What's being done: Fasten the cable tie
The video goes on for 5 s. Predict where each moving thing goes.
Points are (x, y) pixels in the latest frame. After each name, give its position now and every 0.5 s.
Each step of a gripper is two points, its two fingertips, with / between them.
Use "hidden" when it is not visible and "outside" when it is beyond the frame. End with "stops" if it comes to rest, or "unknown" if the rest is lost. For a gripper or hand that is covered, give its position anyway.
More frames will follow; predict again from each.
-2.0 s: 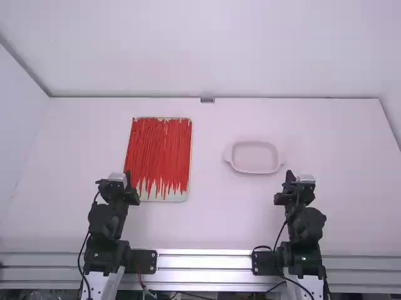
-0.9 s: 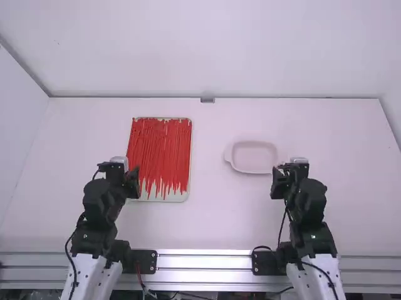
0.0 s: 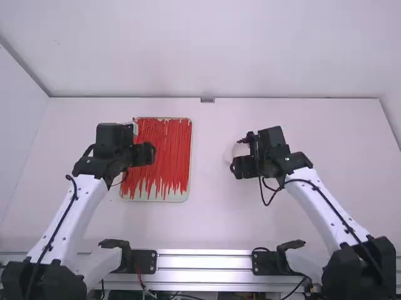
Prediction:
red cable tie: (165, 159) (165, 159) (165, 159) (165, 159) (165, 159) (165, 159) (165, 159) (165, 159) (165, 158) (163, 151) (154, 139)
robot's left gripper: (134, 153)/(156, 150) (135, 138)/(161, 133) (143, 127)/(167, 123) (154, 132)/(174, 129) (164, 133)/(173, 132) (167, 134)/(172, 134) (168, 136)/(171, 136) (168, 136)/(171, 136) (169, 137)/(170, 137) (163, 119)/(164, 119) (146, 94)/(147, 93)
robot's right gripper: (231, 167)/(251, 163) (224, 155)/(247, 151) (213, 155)/(235, 150) (212, 156)/(235, 152) (214, 158)/(237, 153) (214, 159)/(237, 154) (214, 158)/(237, 154) (214, 158)/(237, 153) (214, 157)/(237, 152) (213, 155)/(236, 150) (213, 153)/(235, 147)

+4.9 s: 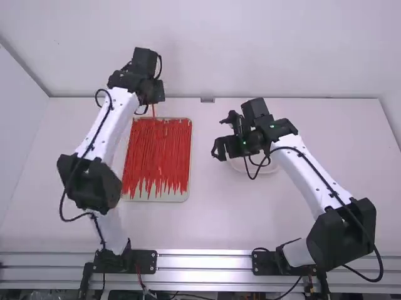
red cable tie: (157, 136) (143, 154) (152, 166) (170, 156) (189, 148) (194, 149) (202, 131) (209, 113) (209, 104) (202, 102) (200, 102)
robot's left gripper: (151, 95)/(152, 95) (130, 107)/(132, 107) (140, 127)/(140, 127) (159, 117)/(160, 116) (175, 107)/(175, 107) (178, 108)/(179, 108) (154, 96)/(165, 94) (167, 75)/(178, 85) (198, 71)/(197, 93) (198, 72)/(198, 83) (202, 76)/(201, 80)
robot's right gripper: (213, 153)/(235, 148) (211, 150)/(233, 144) (200, 147)/(218, 139) (186, 146)/(200, 133) (186, 138)/(191, 133) (187, 136)/(187, 136) (199, 125)/(199, 125) (209, 102)/(209, 102) (201, 95)/(201, 95) (196, 96)/(196, 96) (196, 95)/(196, 95)

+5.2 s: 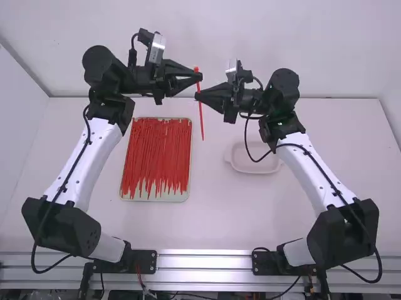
red cable tie: (200, 103) (200, 100) (201, 100) (196, 97) (190, 94) (188, 97) (187, 103) (186, 110) (185, 117) (189, 115) (189, 114)
robot's left gripper: (202, 76)/(202, 76) (202, 74)/(202, 75) (201, 70)/(202, 75) (201, 71)/(201, 71) (191, 62)/(191, 62) (182, 60)/(182, 60) (186, 70)/(186, 70) (181, 69)/(181, 69) (183, 78)/(183, 78) stops
robot's right gripper: (196, 95)/(196, 95) (198, 92)/(198, 92) (198, 92)/(198, 92) (198, 92)/(198, 92) (200, 104)/(205, 80) (202, 121)/(206, 100) (204, 126)/(207, 94) (198, 128)/(195, 97) (195, 138)/(191, 111) (190, 141)/(187, 126) (189, 137)/(188, 131)

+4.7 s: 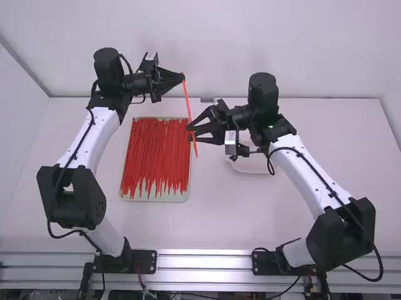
red cable tie: (189, 114) (189, 113) (189, 112) (188, 108) (187, 103) (190, 98) (194, 100) (198, 102) stops
robot's left gripper: (184, 77)/(184, 77) (184, 76)/(184, 76) (184, 76)/(184, 76) (185, 87)/(185, 87) (185, 89)/(185, 89) (186, 82)/(186, 82) (197, 87)/(197, 87) stops
robot's right gripper: (189, 138)/(188, 130) (189, 136)/(188, 132) (188, 134)/(188, 134) (186, 124)/(186, 124) (185, 110)/(185, 110) (189, 105)/(189, 105) (193, 111)/(193, 111) (194, 109)/(194, 109) (194, 106)/(194, 106) stops

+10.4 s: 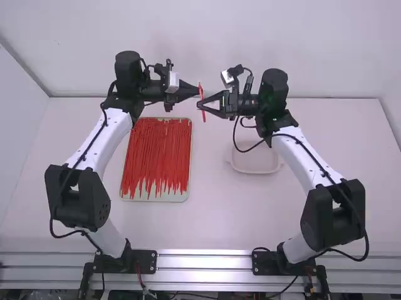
red cable tie: (202, 103) (204, 105) (206, 106) (208, 111) (214, 116) (217, 119) (216, 122) (215, 122) (214, 112) (212, 102) (211, 94)
robot's left gripper: (202, 91)/(202, 91) (205, 96)/(205, 96) (208, 98)/(208, 98) (209, 101)/(209, 101) (219, 109)/(219, 109) (220, 108)/(220, 108) (219, 108)/(219, 108) (215, 129)/(215, 129) (212, 146)/(212, 146) (214, 140)/(214, 140) (210, 117)/(210, 117)
robot's right gripper: (198, 104)/(198, 104) (199, 102)/(199, 102) (202, 101)/(202, 101) (212, 98)/(212, 101) (214, 96)/(214, 100) (214, 98)/(214, 98) (214, 98)/(214, 98) (213, 100)/(213, 100) (213, 98)/(213, 98) (217, 93)/(217, 95) (221, 90)/(219, 99)

